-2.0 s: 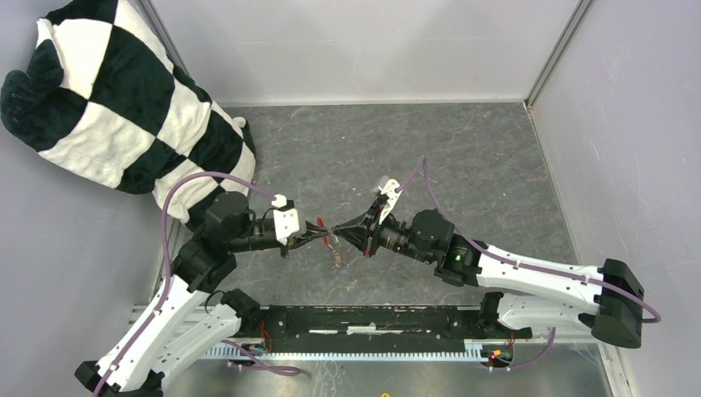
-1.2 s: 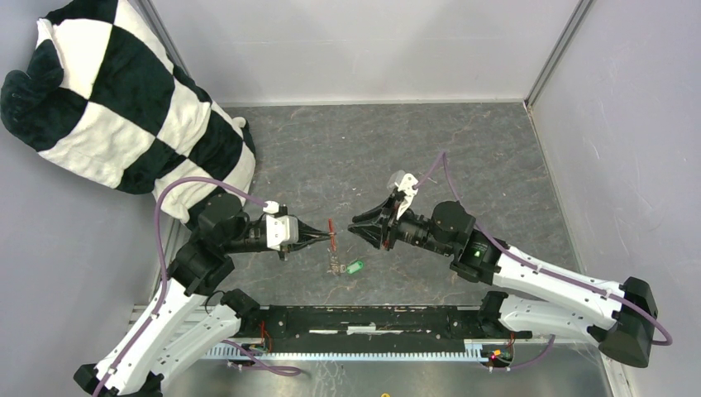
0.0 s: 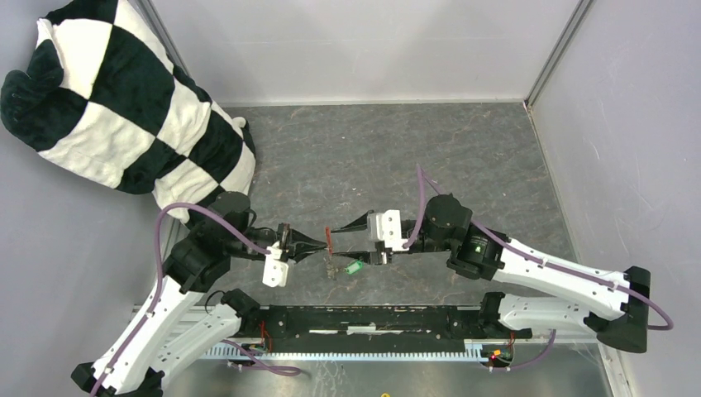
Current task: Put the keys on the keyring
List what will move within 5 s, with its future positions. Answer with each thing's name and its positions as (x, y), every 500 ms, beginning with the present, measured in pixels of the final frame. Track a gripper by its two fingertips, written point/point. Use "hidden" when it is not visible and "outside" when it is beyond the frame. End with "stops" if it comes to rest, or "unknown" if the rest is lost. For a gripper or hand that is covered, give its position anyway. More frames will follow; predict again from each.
metal keyring with red grip: (330, 251) (330, 250) (330, 252) (334, 255) (338, 258) (339, 263) (340, 259) (328, 261) (336, 264) stops
key with blue tag: (332, 274) (332, 273) (334, 281) (342, 285) (349, 290) (344, 295) (344, 285) (314, 293) (320, 311) (352, 312) (344, 303)
robot's left gripper: (328, 246)/(328, 246) (325, 243)/(325, 243) (325, 242)/(325, 242) (325, 241)/(325, 241) (325, 232)/(323, 246) (328, 237)/(327, 247) (329, 247)/(328, 255) stops
robot's right gripper: (332, 252)/(332, 232) (337, 258)/(335, 242) (330, 249)/(329, 237) (325, 242)/(325, 239) (335, 243)/(335, 243) (334, 254)/(334, 254) (331, 253)/(331, 253) (329, 254)/(329, 254) (328, 253)/(328, 253) (327, 253)/(327, 253) (326, 252)/(327, 234)

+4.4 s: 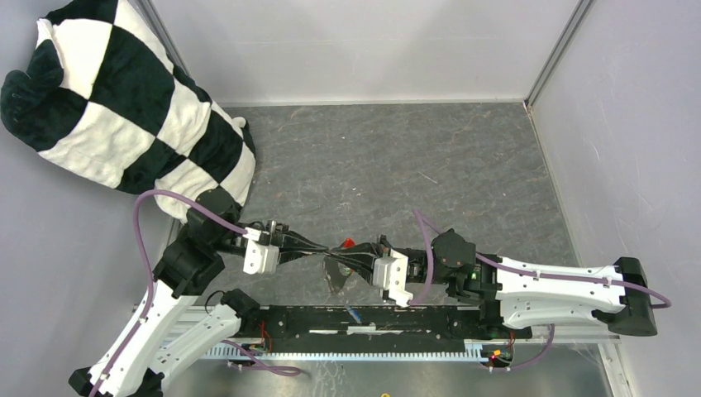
metal keyring with red grip: (340, 265) (335, 265) (330, 264) (325, 262) (321, 258) (324, 245) (336, 250) (334, 255) (336, 250) (335, 257) (332, 262)
key with blue tag: (353, 314) (345, 304) (337, 295) (331, 289) (330, 288) hidden (329, 275) (333, 294) (347, 274) (336, 286) (327, 298)
robot's left gripper: (329, 251)/(329, 251) (328, 252)/(328, 252) (325, 245)/(325, 245) (325, 244)/(325, 244) (324, 245)/(324, 245) (325, 244)/(325, 244) (326, 239)/(324, 248) (331, 236)/(331, 243) (332, 245)/(332, 251) stops
robot's right gripper: (327, 253)/(327, 253) (328, 255)/(329, 236) (328, 257)/(326, 245) (325, 249)/(325, 237) (325, 242)/(325, 242) (323, 241)/(323, 241) (334, 237)/(334, 237) (334, 241)/(334, 241) (330, 243)/(330, 243) (328, 244)/(328, 244) (331, 253)/(332, 238)

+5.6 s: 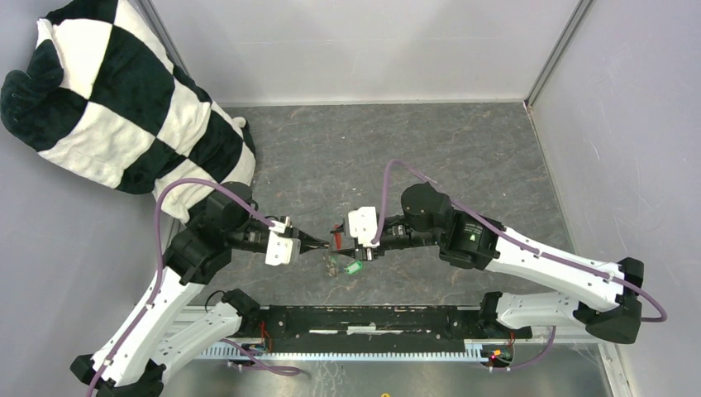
metal keyring with red grip: (334, 253) (334, 253) (332, 253) (336, 257) (337, 251) (334, 258) (333, 263) (340, 264) (340, 270) (337, 268) (332, 264)
key with blue tag: (333, 269) (337, 275) (331, 289) (337, 282) (339, 277) (334, 294) (335, 303) (348, 300) (339, 298) (334, 297) (331, 295)
robot's right gripper: (333, 251)/(331, 233) (329, 247)/(328, 239) (328, 239)/(328, 239) (334, 249)/(334, 249) (333, 244)/(333, 244) (332, 244)/(332, 244) (331, 244)/(331, 244) (330, 245)/(330, 245) (328, 242)/(328, 242) (334, 254)/(336, 240) (353, 255)/(362, 226)

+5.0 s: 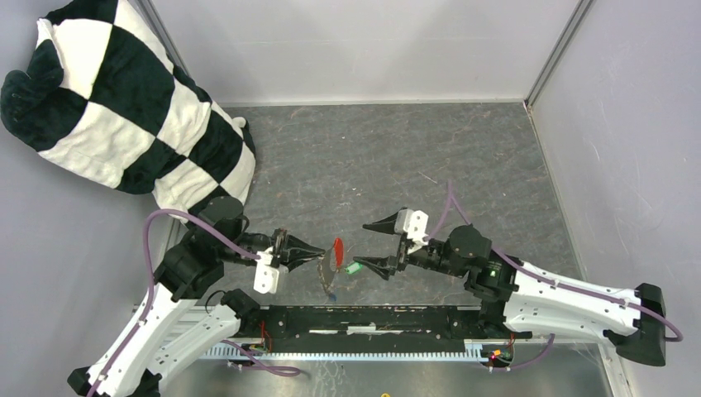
metal keyring with red grip: (332, 263) (319, 259) (318, 264) (320, 263) (320, 265) (323, 268) (344, 266) (348, 263) (353, 261) (354, 270) (354, 271)
key with green tag: (350, 268) (350, 268) (350, 268) (350, 268) (350, 266) (348, 258) (363, 243) (363, 245) (364, 246) (363, 239) (364, 239)
key with blue tag: (331, 295) (319, 282) (321, 295) (323, 287) (320, 292) (325, 300) (344, 291) (352, 282) (359, 276) (353, 293) (355, 296)
robot's left gripper: (326, 253)/(326, 253) (315, 254)/(315, 254) (314, 257)/(314, 257) (314, 258)/(314, 258) (314, 259)/(314, 259) (317, 262)/(317, 262) (340, 259)/(340, 259) (347, 259)/(347, 259) stops
robot's right gripper: (353, 256)/(362, 227) (360, 281)/(364, 261) (351, 280)/(353, 269) (344, 272)/(346, 264) (344, 269)/(345, 266) (349, 257)/(349, 257) (366, 238)/(366, 238) (360, 247)/(360, 247) (355, 257)/(355, 257) (356, 248)/(356, 248) (358, 250)/(358, 250)

